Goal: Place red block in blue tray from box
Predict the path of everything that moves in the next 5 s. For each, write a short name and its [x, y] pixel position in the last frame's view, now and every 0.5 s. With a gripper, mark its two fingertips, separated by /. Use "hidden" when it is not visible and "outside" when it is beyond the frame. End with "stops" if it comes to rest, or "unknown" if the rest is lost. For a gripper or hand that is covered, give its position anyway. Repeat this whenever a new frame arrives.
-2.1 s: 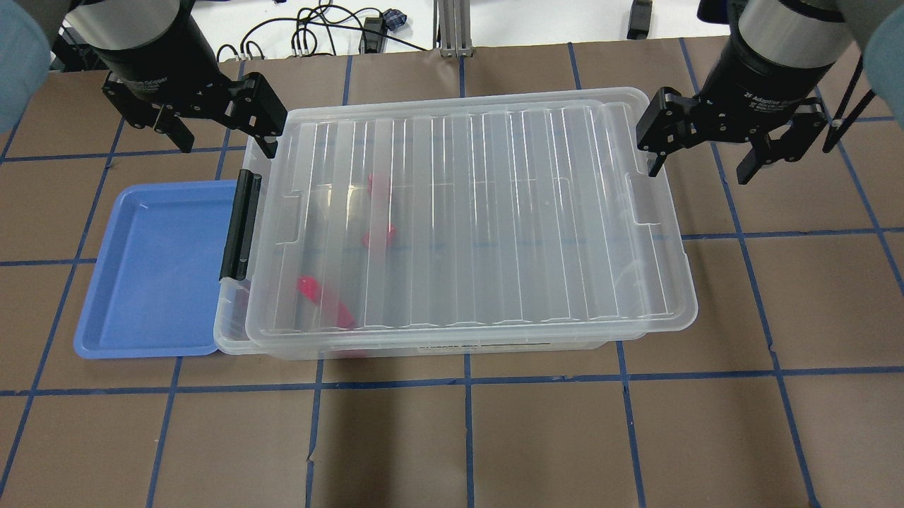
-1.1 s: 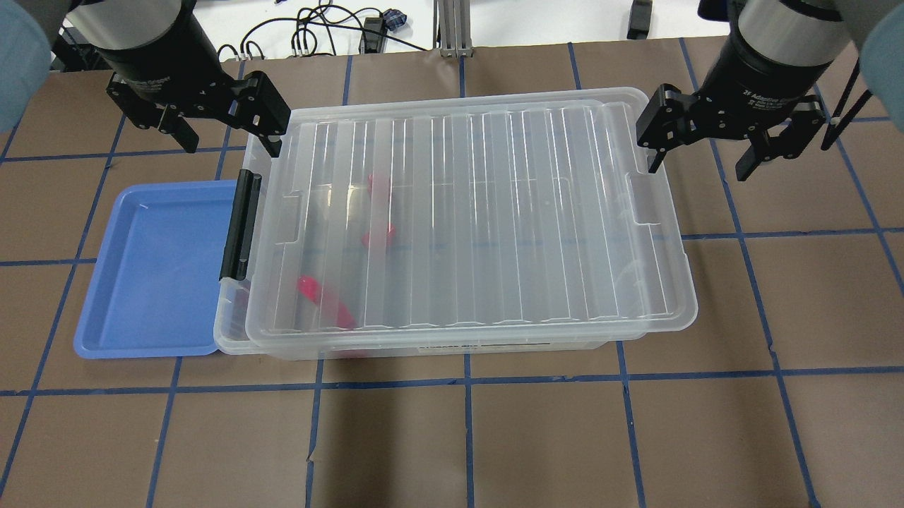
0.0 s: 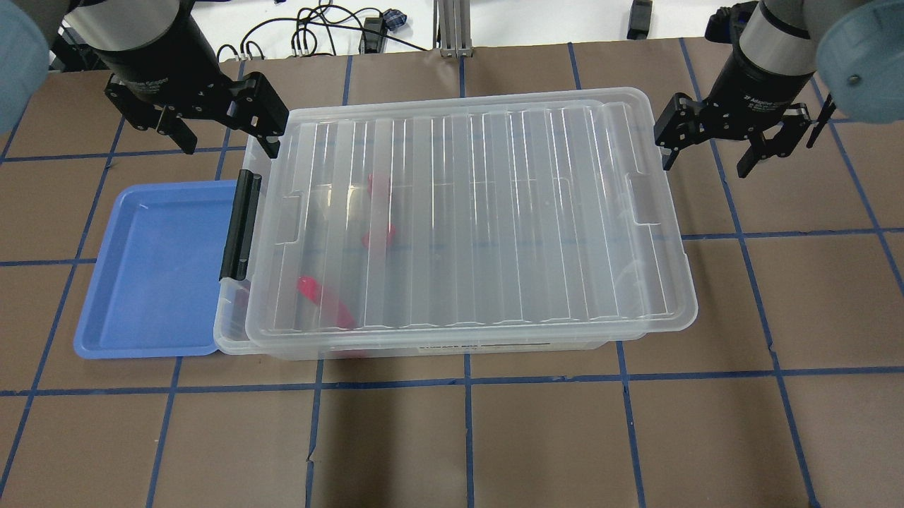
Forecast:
clear plastic box lid: [468, 214] [468, 214] [468, 214] [472, 214] [481, 213] [494, 213] [516, 212] [540, 211] [568, 213] stops
robot's left gripper: [196, 148]/[273, 151] [196, 150]/[273, 153] [196, 152]/[273, 155] [197, 153]/[273, 157] [196, 152]/[272, 156] [195, 150]/[272, 154] [195, 150]/[271, 154] [195, 150]/[271, 153] [188, 147]/[265, 149] [194, 153]/[269, 149] [250, 180]/[319, 163]
robot's right gripper: [668, 163]/[738, 170] [660, 175]/[724, 181] [654, 180]/[715, 186] [651, 186]/[712, 192] [663, 183]/[724, 188] [681, 182]/[742, 187] [709, 181]/[770, 187] [727, 181]/[789, 185] [751, 185]/[814, 187] [759, 186]/[823, 187] [764, 176]/[830, 178]

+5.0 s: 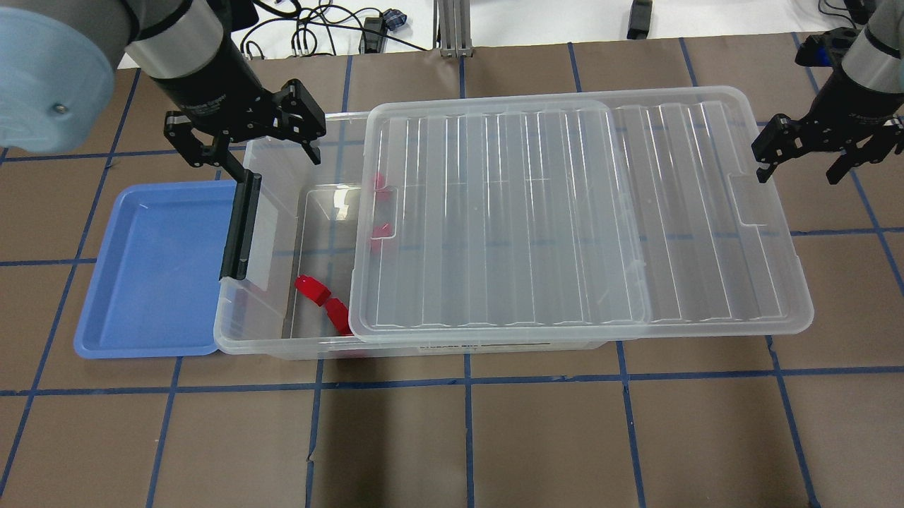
red block: [339, 316] [339, 316] [339, 316] [339, 316] [339, 316] [339, 316] [339, 316] [339, 316] [339, 316] [334, 299] [309, 254]
robot's left gripper: [246, 176]/[315, 159] [280, 231]/[339, 205] [295, 261]/[346, 229] [289, 287]/[340, 256] [288, 304]/[338, 273] [304, 316]/[351, 285] [309, 317]/[354, 287] [314, 327]/[358, 297] [326, 323]/[355, 303] [331, 310]/[348, 299] [309, 267]/[328, 256]
robot's right gripper: [764, 177]/[829, 178] [778, 174]/[849, 175] [794, 172]/[873, 174] [791, 170]/[871, 170] [791, 173]/[872, 173] [764, 176]/[845, 177] [761, 177]/[842, 178] [758, 177]/[839, 179] [757, 178]/[838, 180] [727, 182]/[807, 179] [724, 178]/[802, 175]

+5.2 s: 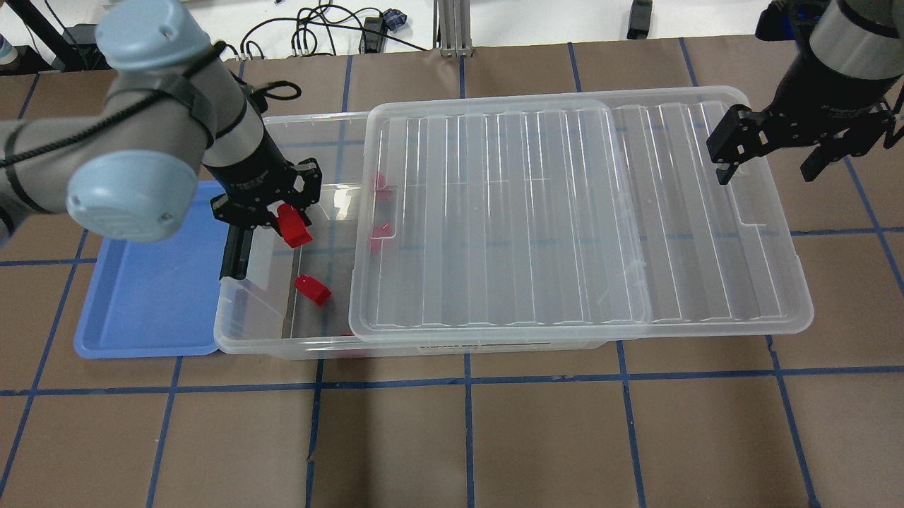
red block: [292, 226] [212, 205] [132, 203] [144, 222] [156, 240] [167, 258] stops
robot's left gripper: [285, 233]/[307, 224] [189, 187]/[213, 183] [127, 201]/[148, 201] [143, 241]/[160, 241] [154, 257]/[171, 257] [124, 240]/[169, 238] [117, 176]/[178, 168] [204, 141]/[276, 135] [204, 134]/[282, 130] [140, 129]/[221, 124] [165, 135]/[243, 130]
robot's right gripper: [724, 178]/[802, 175] [725, 179]/[804, 176] [725, 181]/[805, 178] [725, 181]/[805, 178] [725, 181]/[805, 178] [725, 181]/[804, 178] [735, 179]/[815, 176] [799, 176]/[880, 178] [836, 183]/outside [823, 207]/[892, 212] [801, 215]/[867, 218]

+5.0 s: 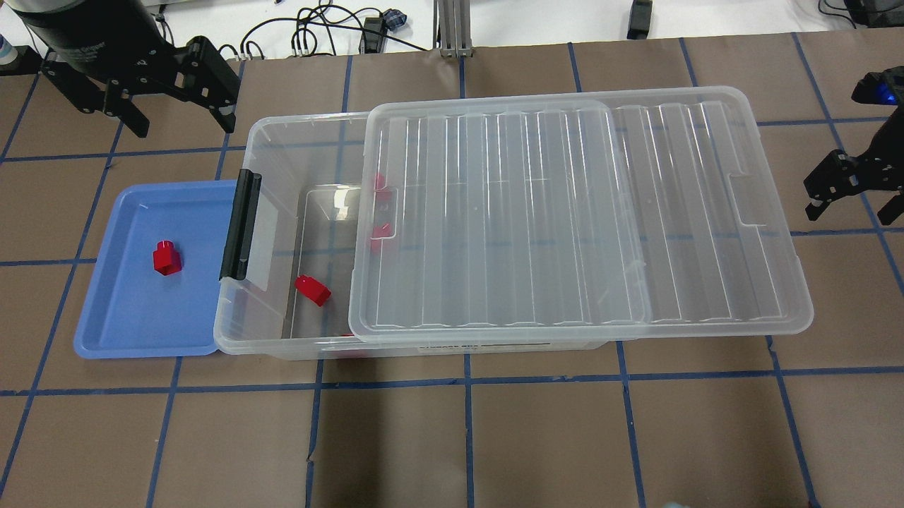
clear plastic box lid: [573, 213] [559, 213] [544, 213] [524, 213] [495, 213] [476, 213] stops
robot's left gripper: [163, 135]/[242, 129] [178, 159]/[254, 153] [181, 163]/[256, 158] [181, 163]/[256, 157] [181, 163]/[257, 157] [181, 163]/[256, 157] [182, 163]/[257, 157] [182, 162]/[257, 157] [182, 162]/[257, 157] [181, 160]/[256, 155] [172, 149]/[249, 143]
robot's right gripper: [804, 215]/[870, 219] [782, 217]/[846, 218] [766, 220]/[829, 221] [741, 217]/[804, 216] [710, 216]/[772, 213] [689, 216]/[750, 213] [683, 216]/[744, 213] [681, 217]/[743, 213] [690, 205]/[754, 200] [723, 198]/[800, 191] [677, 206]/[757, 202]

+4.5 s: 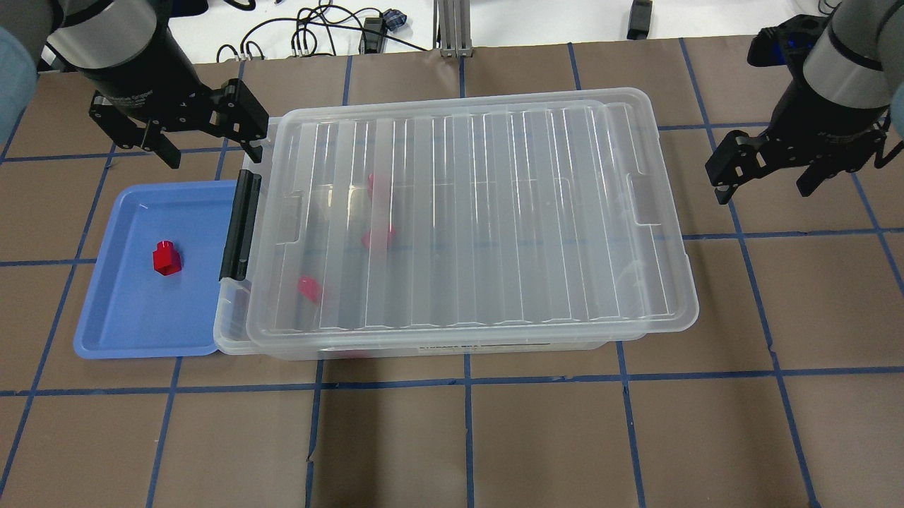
robot's left gripper: [180, 160]/[256, 154] [172, 148]/[248, 141] [175, 141]/[250, 135] [177, 147]/[253, 142] [177, 148]/[253, 142] [175, 146]/[252, 140] stops
robot's right gripper: [723, 199]/[801, 192] [674, 207]/[754, 203] [667, 208]/[747, 205] [665, 210]/[746, 207] [664, 208]/[744, 205] [665, 206]/[746, 203] [669, 208]/[750, 205] [661, 207]/[742, 205] stops

